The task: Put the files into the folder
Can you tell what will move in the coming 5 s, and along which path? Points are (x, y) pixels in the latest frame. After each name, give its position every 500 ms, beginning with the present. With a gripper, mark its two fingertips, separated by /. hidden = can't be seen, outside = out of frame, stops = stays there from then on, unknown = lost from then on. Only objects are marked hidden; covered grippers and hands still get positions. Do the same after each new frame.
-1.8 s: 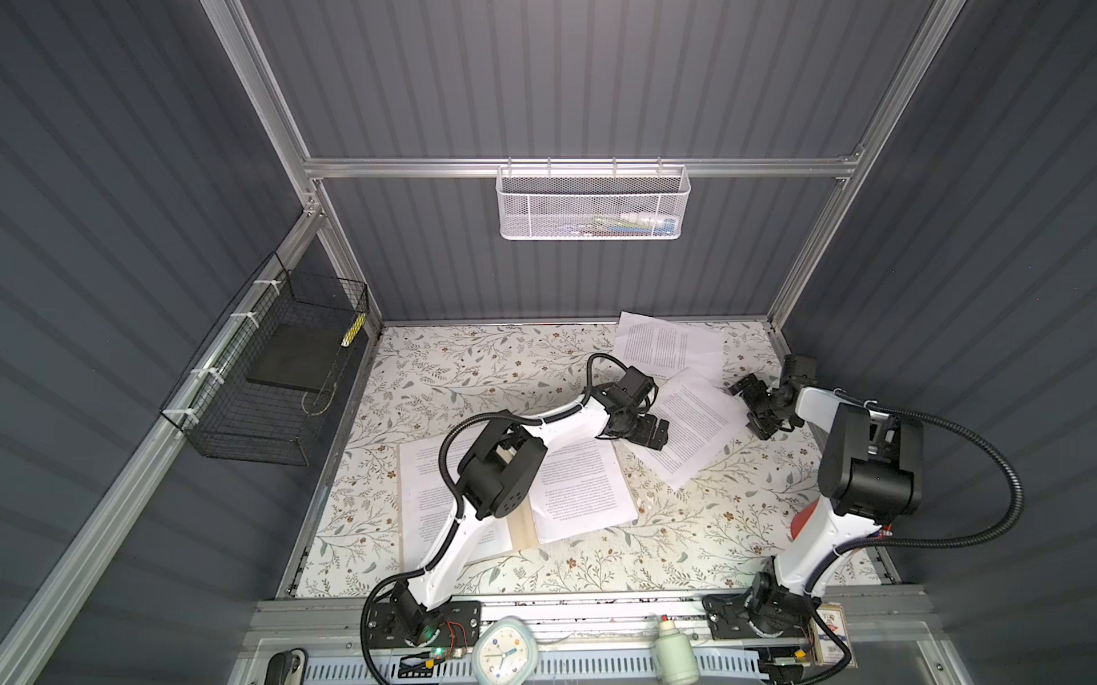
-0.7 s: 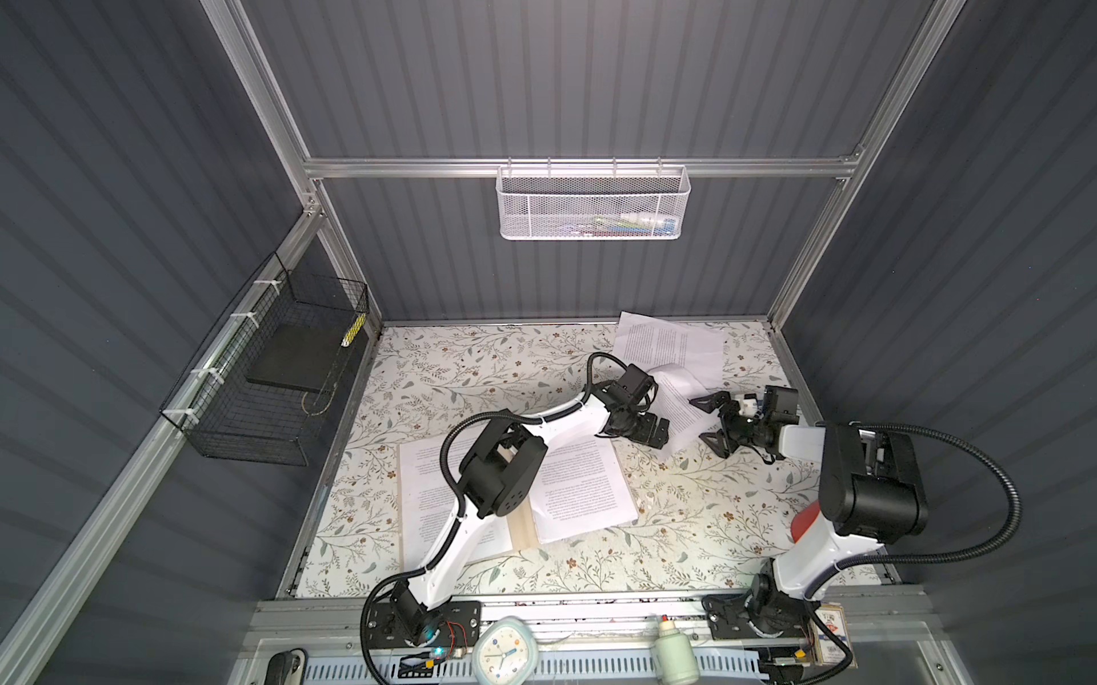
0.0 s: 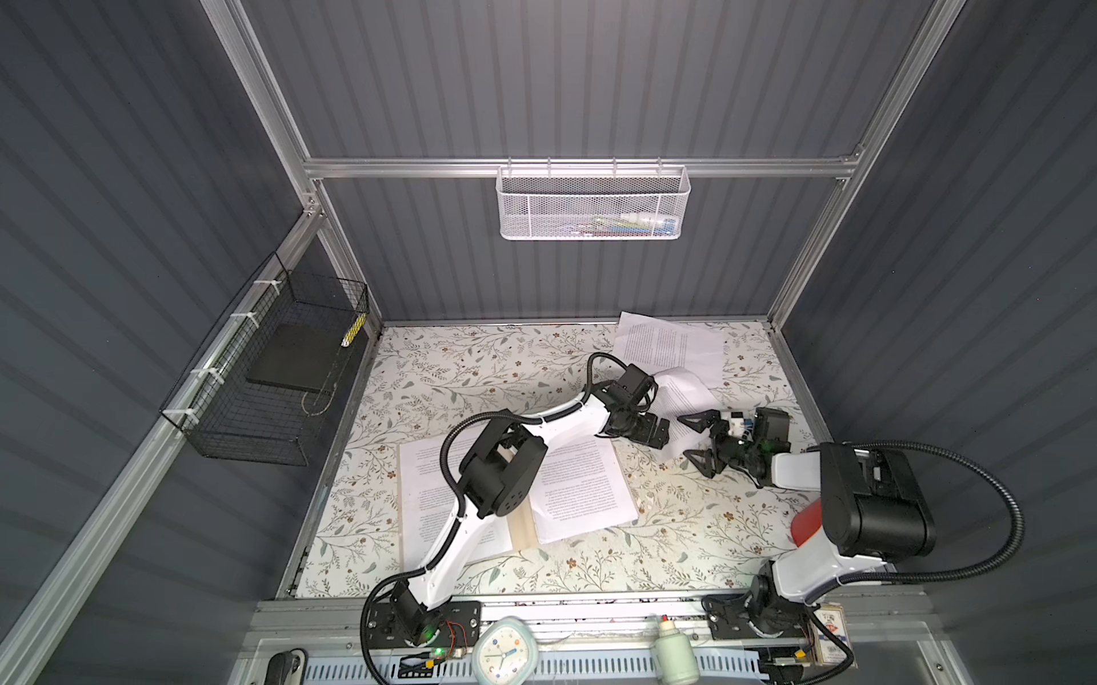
printed paper sheet: (677, 411) (682, 421) (684, 430) (688, 428) (683, 428) (679, 420) (676, 414) (672, 414) (671, 422) (673, 431) (675, 440)
robot's left gripper: (632, 431)/(668, 441) (633, 431)/(669, 441) (634, 431)/(670, 440) (631, 427)/(666, 436) (625, 421)/(661, 429) (625, 421)/(660, 429) (625, 421)/(660, 429) (626, 421)/(661, 429) (628, 421)/(661, 427) stops
robot's right gripper: (680, 420)/(686, 450) (674, 431)/(680, 463) (673, 438)/(677, 472) (704, 417)/(717, 450) (707, 422)/(724, 454) (697, 413)/(715, 444) (679, 408)/(689, 438) (666, 410)/(671, 439) (663, 423)/(668, 454) (656, 424)/(660, 456) (652, 429)/(654, 462)

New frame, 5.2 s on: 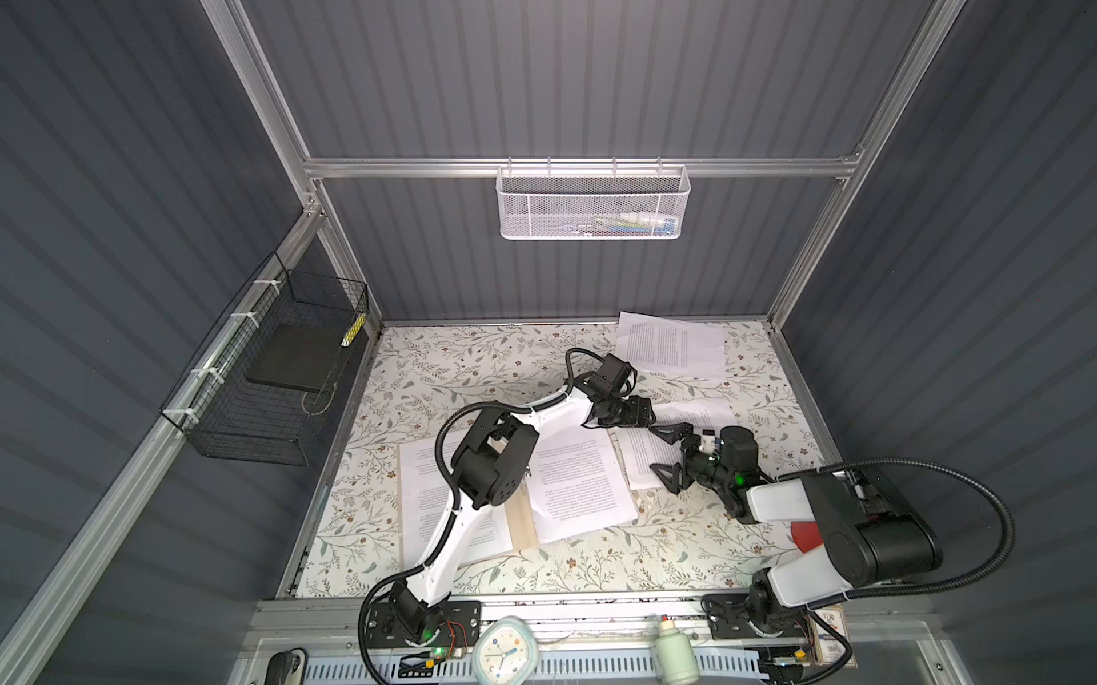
robot's left gripper: (627, 422)/(655, 421) (624, 419)/(653, 419) (638, 416)/(670, 421) (671, 437)/(702, 446) (676, 454)/(707, 463) (667, 442)/(700, 448) (665, 441)/(698, 446) stops
robot's right gripper: (651, 429)/(653, 463) (680, 410)/(695, 442) (712, 419)/(735, 451) (729, 426)/(756, 459) (736, 428)/(762, 461) (733, 423)/(757, 457) (731, 411)/(751, 444) (728, 409)/(744, 445) (701, 407)/(715, 441) (682, 416)/(689, 443) (684, 424)/(687, 443)

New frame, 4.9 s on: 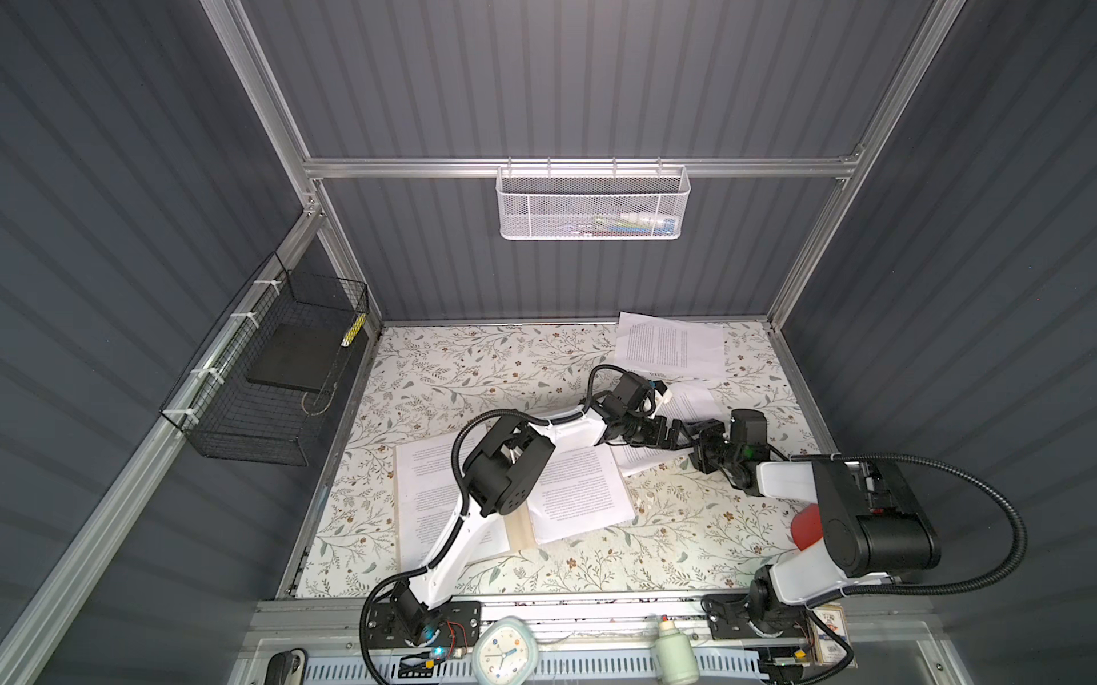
printed paper sheet: (663, 430) (666, 427) (667, 425) (646, 415) (595, 395) (577, 427) (576, 457) (571, 461) stops
robot's left gripper: (663, 443)/(693, 444) (663, 444)/(690, 441) (661, 438)/(689, 434) (659, 373)/(689, 377) (562, 377)/(602, 390) (517, 389)/(561, 408) (514, 405)/(557, 426) (518, 407)/(560, 428) (521, 410)/(562, 431) stops
robot's right gripper: (684, 424)/(688, 443) (682, 427)/(683, 441) (681, 445)/(681, 445) (696, 388)/(696, 388) (624, 366)/(624, 366) (600, 422)/(601, 422) (597, 430)/(600, 430) (587, 443)/(590, 443) (584, 448)/(594, 449) (593, 433)/(601, 437) (596, 434)/(600, 436)

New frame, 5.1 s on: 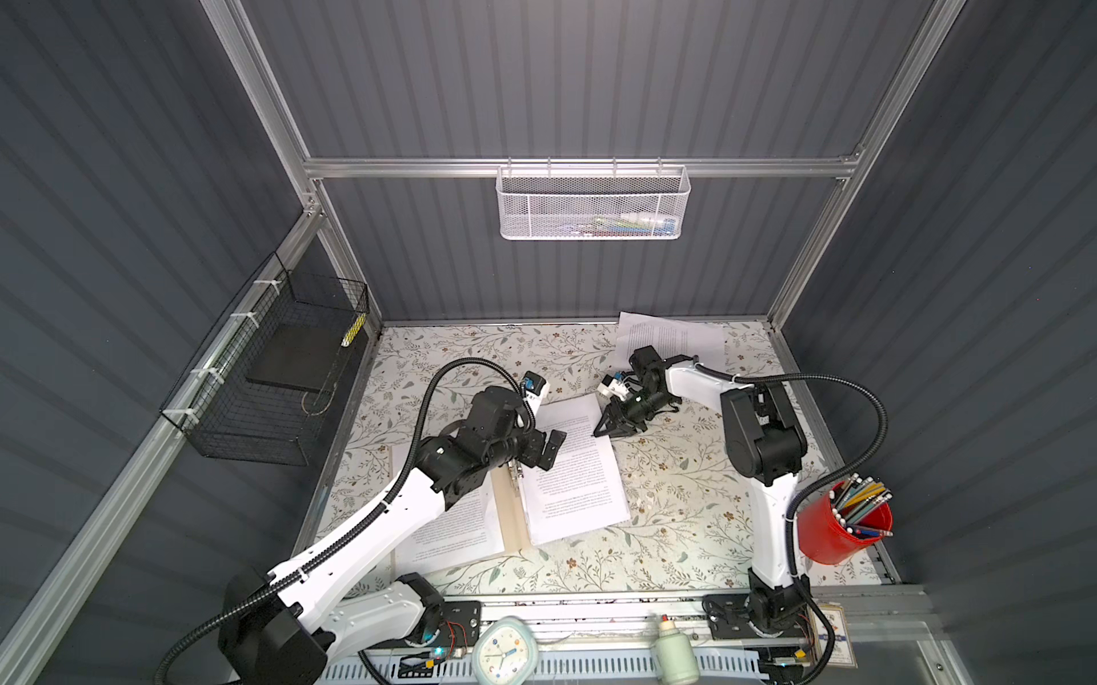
robot's right gripper: (595, 434)/(599, 435) (591, 432)/(595, 433) (593, 436)/(596, 437) (596, 439)/(597, 439) (598, 438)/(599, 438) (594, 438)/(595, 438) (588, 440)/(595, 440) (610, 411)/(639, 416) (682, 346)/(712, 363) (697, 349)/(723, 370) (694, 380)/(720, 406)

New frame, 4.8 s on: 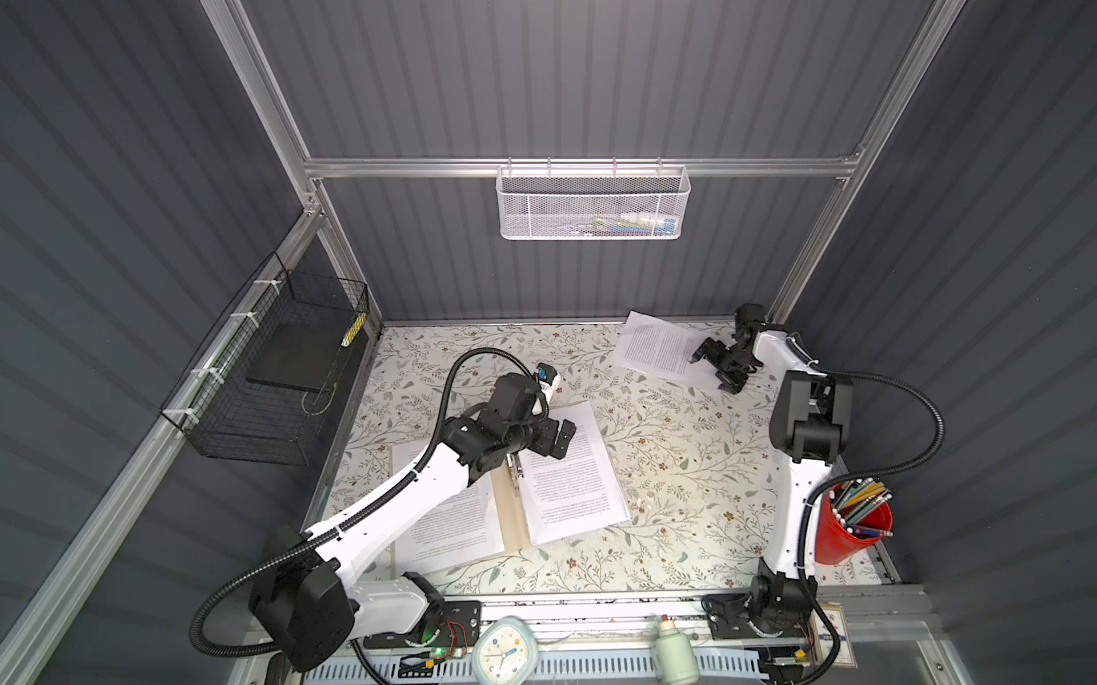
printed paper sheet: (670, 353) (674, 372) (677, 390) (680, 409) (662, 420) (664, 422) (665, 423) (662, 419) (660, 416) (659, 413) (649, 404)
robot's left gripper: (534, 412)/(574, 430) (540, 413)/(581, 428) (570, 413)/(607, 426) (607, 418)/(643, 427) (617, 407)/(653, 415) (629, 430)/(665, 439) (630, 452)/(666, 461) (629, 452)/(664, 461) (628, 449)/(663, 458) (628, 448)/(663, 457) (621, 418)/(658, 431)
robot's right gripper: (694, 360)/(720, 384) (682, 416)/(707, 445) (675, 394)/(703, 418) (696, 404)/(724, 429) (655, 429)/(682, 455) (688, 381)/(717, 404) (691, 369)/(716, 391) (693, 357)/(711, 383) (683, 372)/(698, 398) (683, 393)/(693, 410) (694, 396)/(694, 396)

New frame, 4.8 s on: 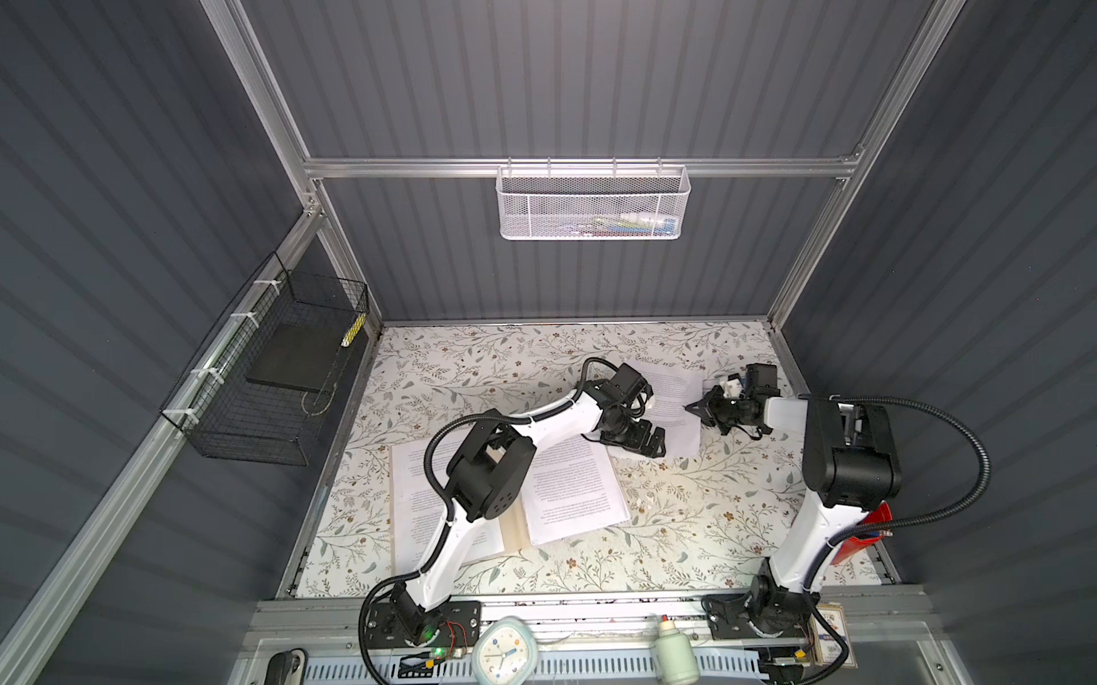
printed paper sheet: (658, 411) (636, 393) (612, 398) (585, 438) (568, 464) stops
robot's left gripper: (628, 442)/(663, 452) (555, 395)/(598, 415) (504, 412)/(549, 432) (504, 418)/(548, 438) (507, 421)/(550, 442) (510, 423)/(552, 444) (511, 424)/(553, 445) (512, 425)/(554, 446) (512, 426)/(555, 447) (466, 453)/(513, 454) (410, 498)/(452, 474)
robot's right gripper: (689, 406)/(689, 406) (684, 372)/(684, 372) (593, 390)/(593, 390) (603, 444)/(603, 444) (593, 445)/(593, 445) (591, 452)/(591, 452) (592, 450)/(592, 450) (591, 451)/(591, 451) (588, 453)/(589, 453) (579, 440)/(596, 446) (588, 429)/(617, 435)

